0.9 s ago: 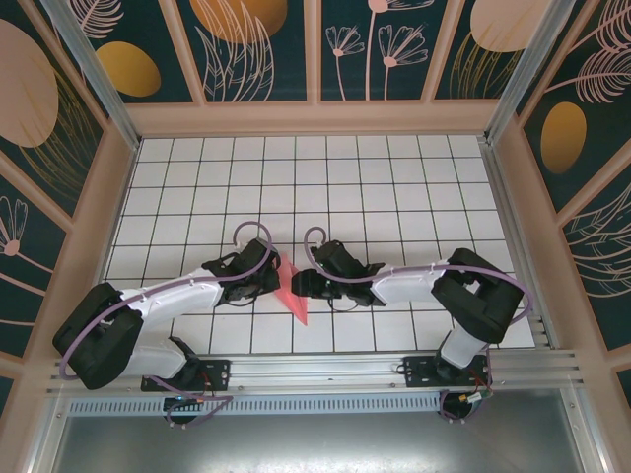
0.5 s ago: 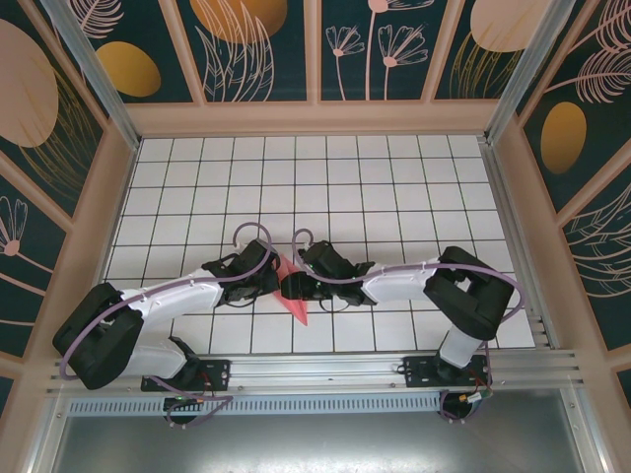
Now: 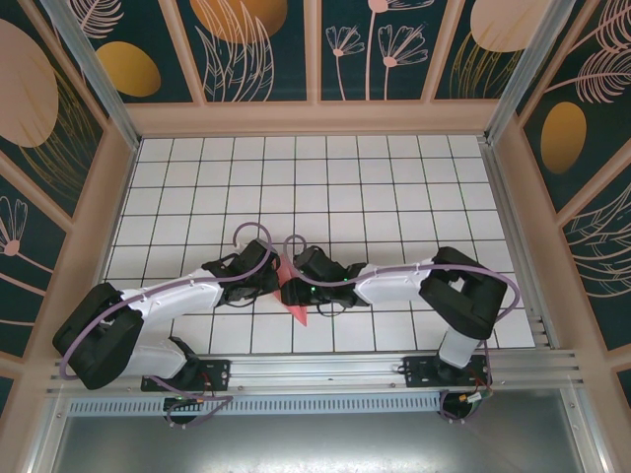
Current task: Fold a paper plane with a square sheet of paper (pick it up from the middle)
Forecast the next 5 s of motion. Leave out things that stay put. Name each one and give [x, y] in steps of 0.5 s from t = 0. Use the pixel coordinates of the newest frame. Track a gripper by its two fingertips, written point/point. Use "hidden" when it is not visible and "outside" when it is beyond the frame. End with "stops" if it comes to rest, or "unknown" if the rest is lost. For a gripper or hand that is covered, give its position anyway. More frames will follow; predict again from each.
pink paper plane: [291, 286] [291, 284] [311, 259] [323, 243] stops
robot's left gripper: [269, 281]/[273, 280] [266, 278]/[273, 276] [248, 272]/[260, 266] [243, 274]/[256, 269] [242, 276]/[256, 271] [241, 276]/[255, 270] [237, 277]/[252, 271] [231, 274]/[250, 266] [190, 261]/[223, 244] [152, 243]/[185, 224] [153, 233]/[187, 219]
robot's right gripper: [285, 296]/[298, 295] [294, 294]/[294, 294] [330, 260]/[331, 260] [325, 253]/[331, 254] [323, 254]/[331, 254] [322, 251]/[332, 252] [321, 231]/[336, 233] [367, 221]/[385, 228] [425, 218]/[450, 232] [450, 228]/[475, 240] [435, 211]/[460, 217]

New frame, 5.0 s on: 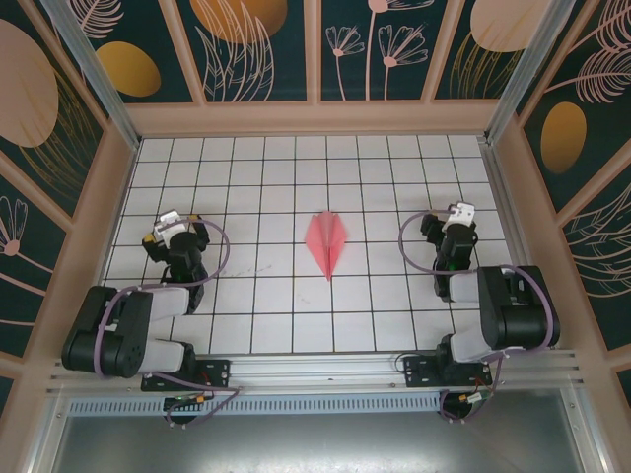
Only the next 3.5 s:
robot's left gripper: [153, 234]/[187, 219] [158, 224]/[193, 213] stops

